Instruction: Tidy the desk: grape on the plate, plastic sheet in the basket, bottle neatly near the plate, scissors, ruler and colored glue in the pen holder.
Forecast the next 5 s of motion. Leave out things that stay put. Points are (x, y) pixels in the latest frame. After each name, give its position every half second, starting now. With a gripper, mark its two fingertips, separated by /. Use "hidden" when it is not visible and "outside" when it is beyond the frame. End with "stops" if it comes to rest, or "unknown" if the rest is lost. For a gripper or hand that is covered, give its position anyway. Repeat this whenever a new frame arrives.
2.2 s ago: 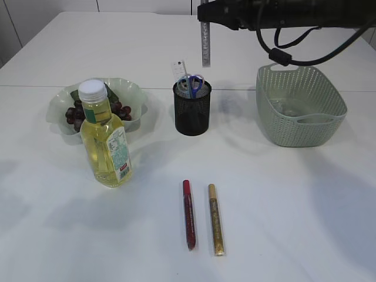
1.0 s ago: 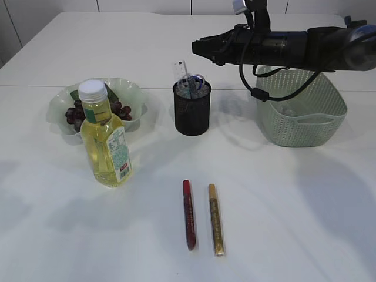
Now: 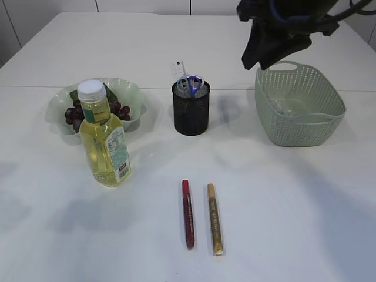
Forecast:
robot's right gripper: (241, 64)/(256, 64) (195, 137)/(217, 133) (195, 200)/(219, 196) (195, 211)/(217, 207) (197, 205)/(217, 201) (199, 204)/(216, 201) (198, 202)/(215, 199) (202, 202)/(211, 200) (205, 199)/(208, 198) (202, 204)/(215, 201) (206, 203)/(213, 202)

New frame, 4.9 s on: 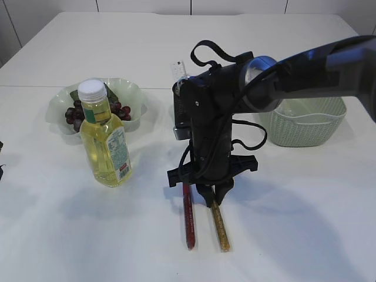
gold glitter glue pen: (218, 217) (221, 193) (222, 112) (209, 53) (205, 57) (200, 82) (194, 107) (194, 107) hidden hidden hidden
robot's right gripper: (206, 203)/(213, 202) (210, 181)/(216, 180) (211, 99)/(216, 101) (202, 29)/(207, 30) (198, 38)/(202, 37) (191, 48)/(197, 47) (191, 51)/(201, 50) (202, 46)/(216, 50) (169, 125)/(190, 123) (167, 189)/(188, 187) (172, 205)/(191, 202)

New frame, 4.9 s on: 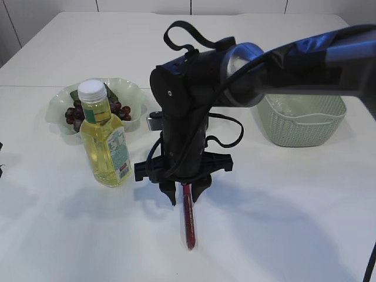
red glitter glue pen: (189, 214) (189, 214) (189, 214) (185, 213) (183, 160) (184, 83) (192, 44) (196, 52) (198, 75) (201, 94) (199, 100)
robot's right gripper: (170, 202)/(189, 199) (175, 209)/(194, 205) (177, 212)/(192, 208) (180, 211)/(186, 210) (171, 169)/(177, 169) (175, 73)/(179, 75) (190, 28)/(194, 27) (190, 52)/(193, 51) (188, 66)/(195, 62) (200, 50)/(211, 48) (272, 43)/(290, 43)

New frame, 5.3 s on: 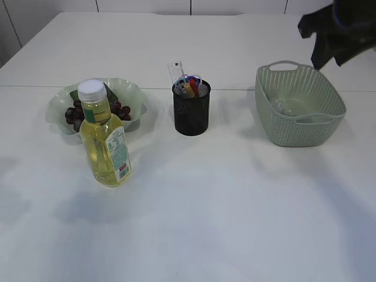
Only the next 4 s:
robot's right gripper: (315, 64)/(335, 60) (369, 84)/outside outside outside stops

